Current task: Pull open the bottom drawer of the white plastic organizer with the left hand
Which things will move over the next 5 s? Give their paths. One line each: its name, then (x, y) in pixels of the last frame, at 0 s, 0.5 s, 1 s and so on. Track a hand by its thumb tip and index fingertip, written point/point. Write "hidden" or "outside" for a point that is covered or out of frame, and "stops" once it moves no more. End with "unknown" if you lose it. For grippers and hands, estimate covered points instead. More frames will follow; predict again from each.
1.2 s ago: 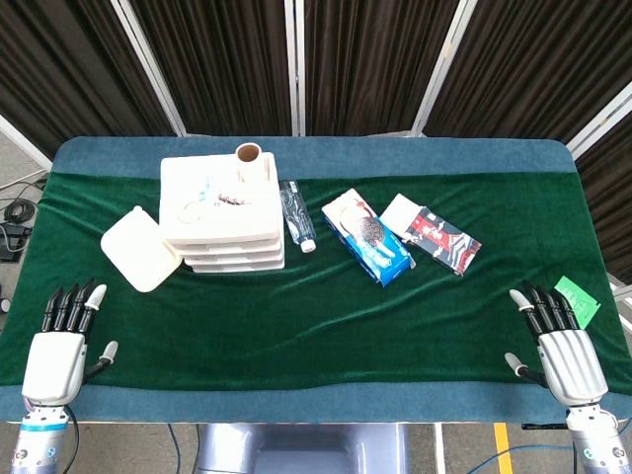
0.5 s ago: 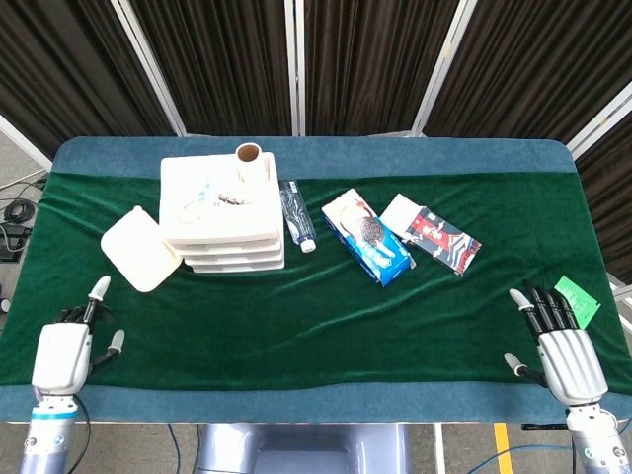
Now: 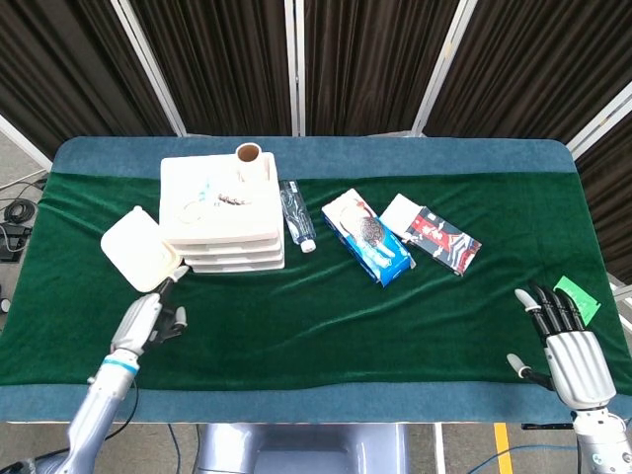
translucent plastic drawer: (232, 234) (232, 234) (232, 234) (232, 234) (232, 234) (233, 235) (234, 239) (235, 245) stops
left hand: (182, 309)/(187, 268) (215, 298)/(214, 266) (230, 293)/(225, 265) (237, 288)/(232, 262) (240, 286)/(235, 260) (243, 286)/(238, 260) (245, 289)/(240, 263) (245, 297)/(250, 269) (243, 302)/(254, 275) (237, 308)/(250, 276) (231, 313)/(244, 277)

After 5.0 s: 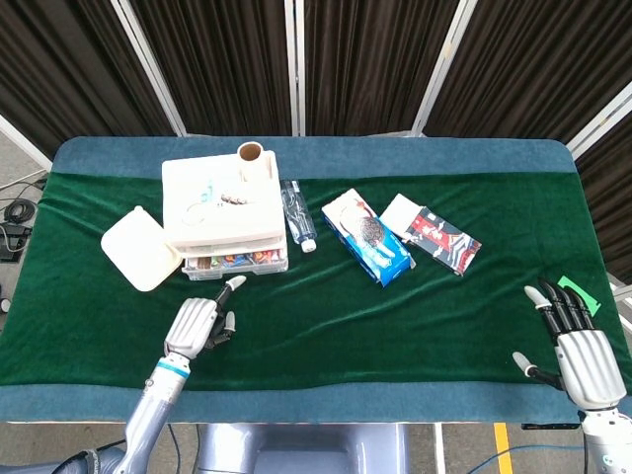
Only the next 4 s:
translucent plastic drawer: (233, 247) (233, 247) (233, 247) (234, 248) (236, 256) (237, 263) (238, 267) stops
left hand: (231, 313)/(244, 277) (214, 298)/(222, 261) (212, 291)/(215, 259) (215, 295)/(217, 265) (220, 301)/(223, 277) (223, 310)/(226, 287) (225, 316)/(229, 292) (225, 318)/(229, 286) (224, 321)/(222, 283)

